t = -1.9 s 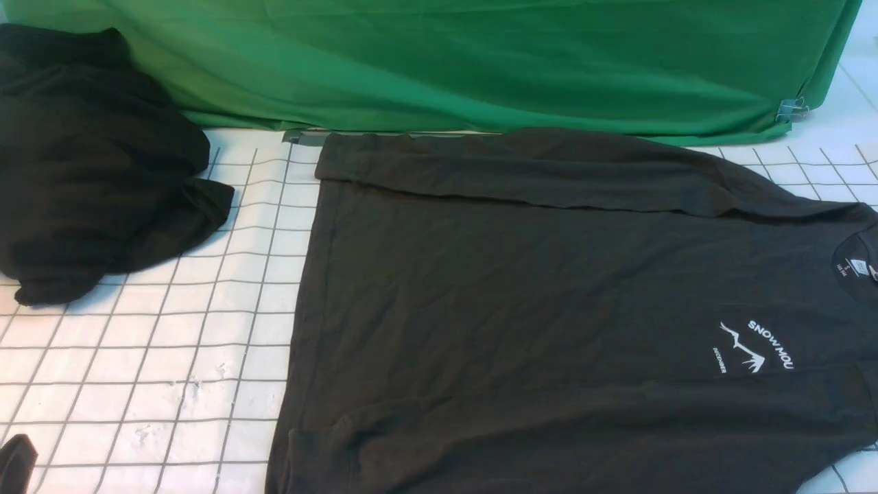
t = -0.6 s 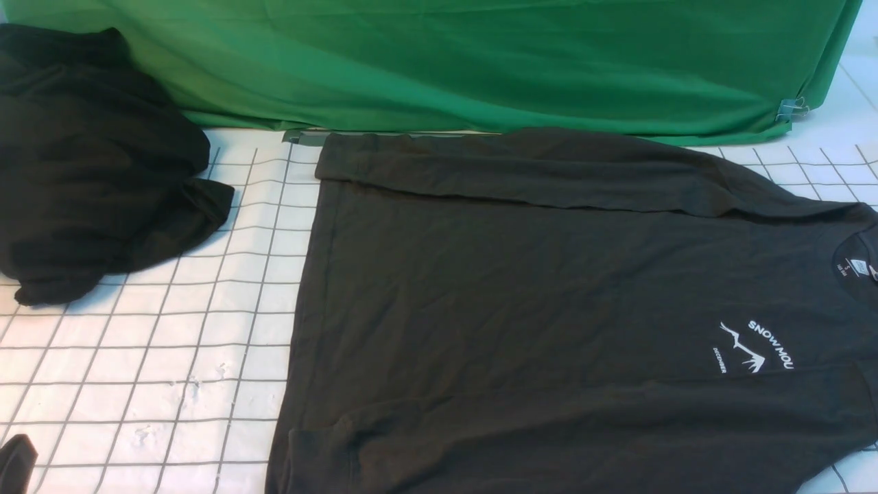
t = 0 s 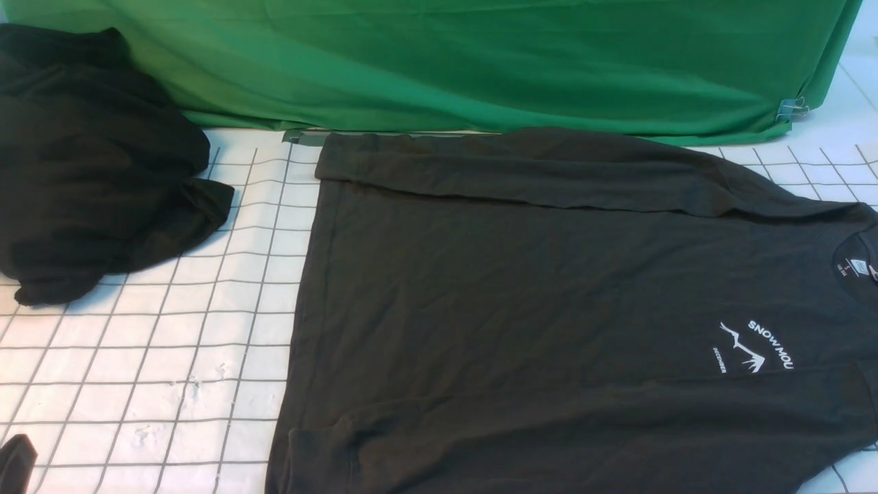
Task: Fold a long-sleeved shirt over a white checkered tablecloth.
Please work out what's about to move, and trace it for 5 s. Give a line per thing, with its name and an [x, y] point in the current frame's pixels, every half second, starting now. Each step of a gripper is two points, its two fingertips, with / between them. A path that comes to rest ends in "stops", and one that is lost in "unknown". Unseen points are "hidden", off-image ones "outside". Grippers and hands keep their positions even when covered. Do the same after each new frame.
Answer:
robot's left gripper: outside/[21, 447] [40, 434]/[42, 414] [32, 416]/[32, 397] [51, 374]/[51, 374] [264, 446]/[276, 444] [278, 448]/[312, 445] [300, 436]/[309, 435] [300, 420]/[304, 420] [287, 435]/[322, 432] [303, 434]/[305, 434] [301, 432]/[314, 431]

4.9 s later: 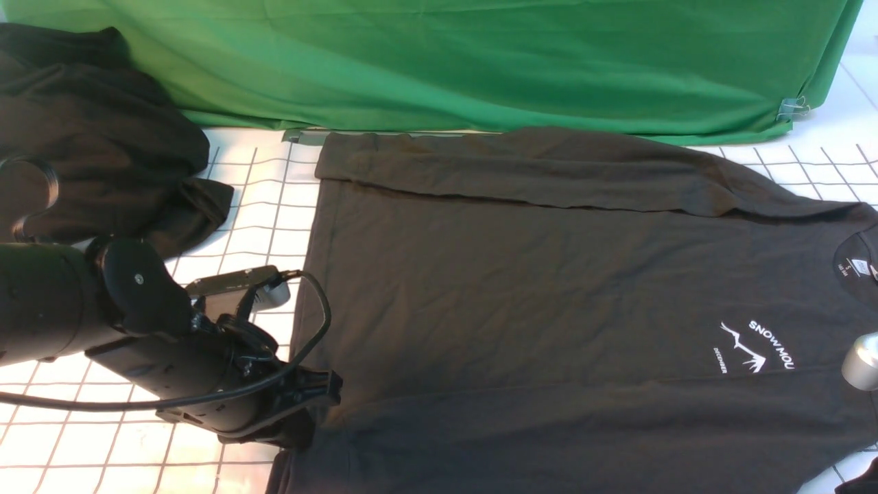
robot's left gripper: [301, 436]/[308, 435] [291, 441]/[327, 440] [306, 441]/[307, 441] [313, 389]/[314, 389] [349, 178]/[350, 178] [350, 220]/[353, 219] [308, 155]/[328, 137] [311, 175]/[327, 160] [326, 168]/[335, 159] [329, 160]/[332, 157] [324, 160]/[338, 144]
robot's right gripper: outside outside outside/[865, 492] [839, 491]/[864, 486] [838, 491]/[864, 485] [837, 490]/[865, 484] [836, 489]/[866, 483] [835, 488]/[866, 483] [833, 485]/[866, 482] stops

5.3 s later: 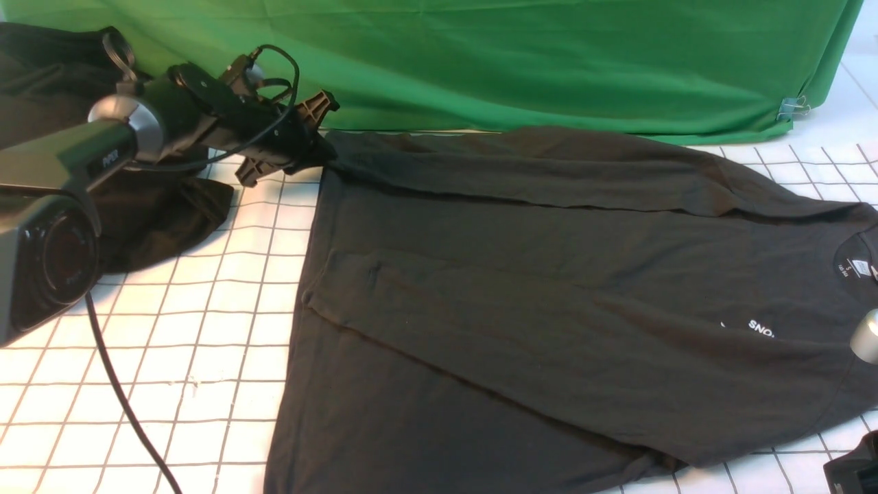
robot's left gripper: [329, 154]/[332, 152] [330, 119]/[331, 118] [320, 154]/[329, 149] [319, 159]/[329, 154] [305, 116]/[306, 115] [325, 92]/[326, 91] [306, 226]/[307, 225] [306, 354]/[325, 350] [234, 447]/[290, 436] [259, 485]/[300, 475] [268, 462]/[270, 462]
robot's right gripper: [832, 478]/[864, 475] [832, 478]/[864, 475] [831, 475]/[864, 473] [833, 483]/[865, 481] [833, 483]/[865, 481] [841, 483]/[858, 481] [857, 421]/[857, 421] outside [877, 344]/[877, 344] [848, 353]/[850, 353] [807, 370]/[829, 364]

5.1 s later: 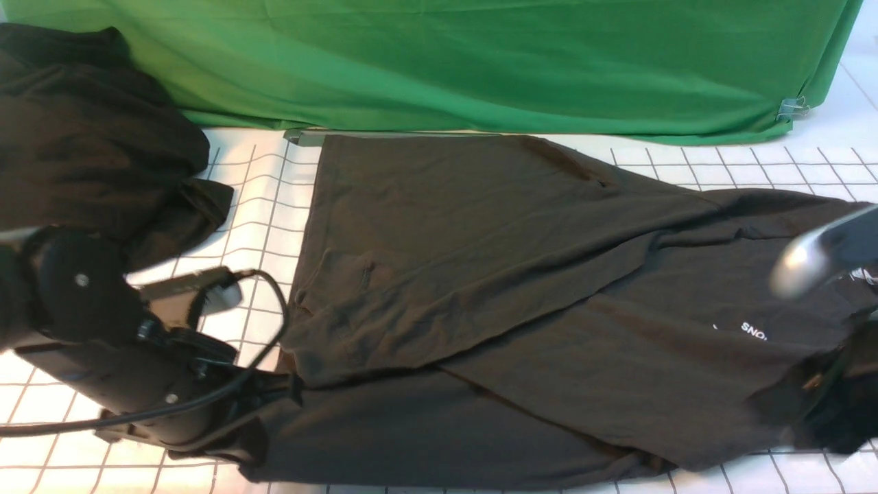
black long-sleeved shirt: [565, 320] [563, 321] [561, 321] [558, 336] [557, 371] [560, 348] [561, 316] [559, 293] [558, 272] [557, 261] [557, 259]
robot's left gripper: [254, 451]/[257, 450] [238, 442]/[241, 442] [240, 435]/[242, 435] [232, 438]/[234, 438] outside [236, 422]/[238, 422] [271, 313]/[273, 312] [303, 217]/[305, 216] [288, 189]/[290, 188] [276, 186]/[285, 179] [271, 176]/[299, 156]
robot's right gripper: [761, 403]/[799, 386] outside/[680, 462] [654, 487]/[670, 460] [681, 456]/[682, 454] outside [697, 429]/[699, 427] [724, 328]/[726, 327] [680, 242]/[683, 241] [615, 180]/[617, 179] [599, 156]/[602, 155] [594, 171]/[641, 160]

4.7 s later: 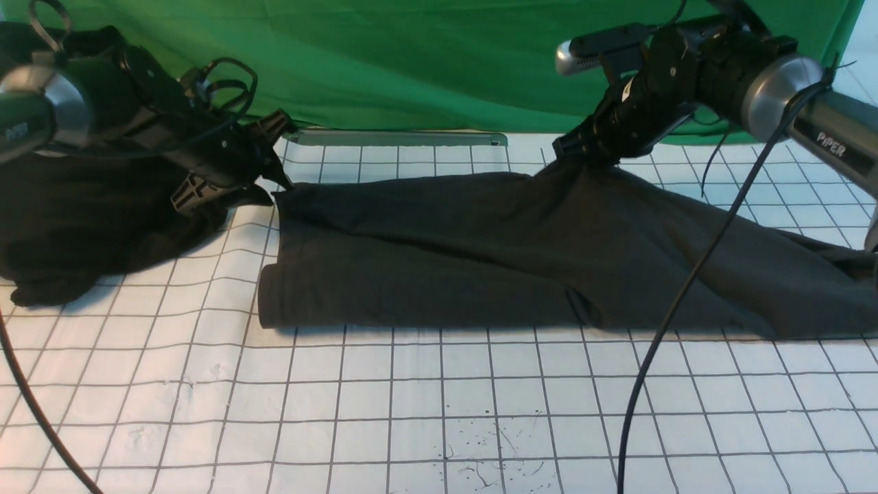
robot's left gripper: [273, 199]/[289, 185] [277, 132]/[304, 114] [358, 237]/[358, 237] [361, 151]/[361, 151] [357, 98]/[357, 98] [371, 111]/[371, 111] [363, 115]/[363, 115] [362, 115]/[362, 115] [361, 116]/[361, 116] [363, 114]/[363, 114] [352, 148]/[354, 147]
robot's right gripper: [588, 158]/[598, 156] [662, 118]/[705, 107] [851, 119]/[852, 119] outside [872, 230]/outside [865, 295]/outside [877, 305]/outside outside outside outside [851, 277]/outside

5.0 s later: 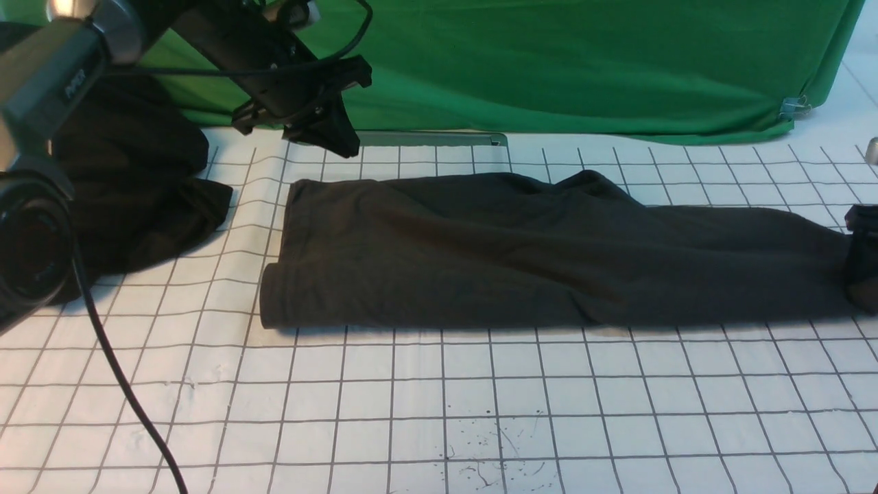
black long-sleeved shirt: [562, 255] [581, 256] [576, 251] [565, 244] [543, 261] [543, 261] [543, 261] [542, 261] [530, 260] [518, 259] [516, 259]
robot's left gripper: [352, 148]/[354, 147] [347, 160]/[350, 159] [283, 182]/[287, 181] [246, 168]/[250, 166] [253, 196]/[258, 194] [293, 227]/[313, 220] [301, 223]/[330, 215] [300, 224]/[329, 215] [295, 224]/[324, 216] [291, 226]/[321, 219] [393, 200]/[402, 198]
robot's right gripper: [851, 277]/outside outside outside [581, 87]/[590, 89] [359, 201]/[396, 202] [499, 188]/[540, 181] [447, 265]/[488, 248] [471, 238]/[474, 237] [389, 171]/[395, 170] [375, 192]/[423, 183] [568, 50]/[570, 50]

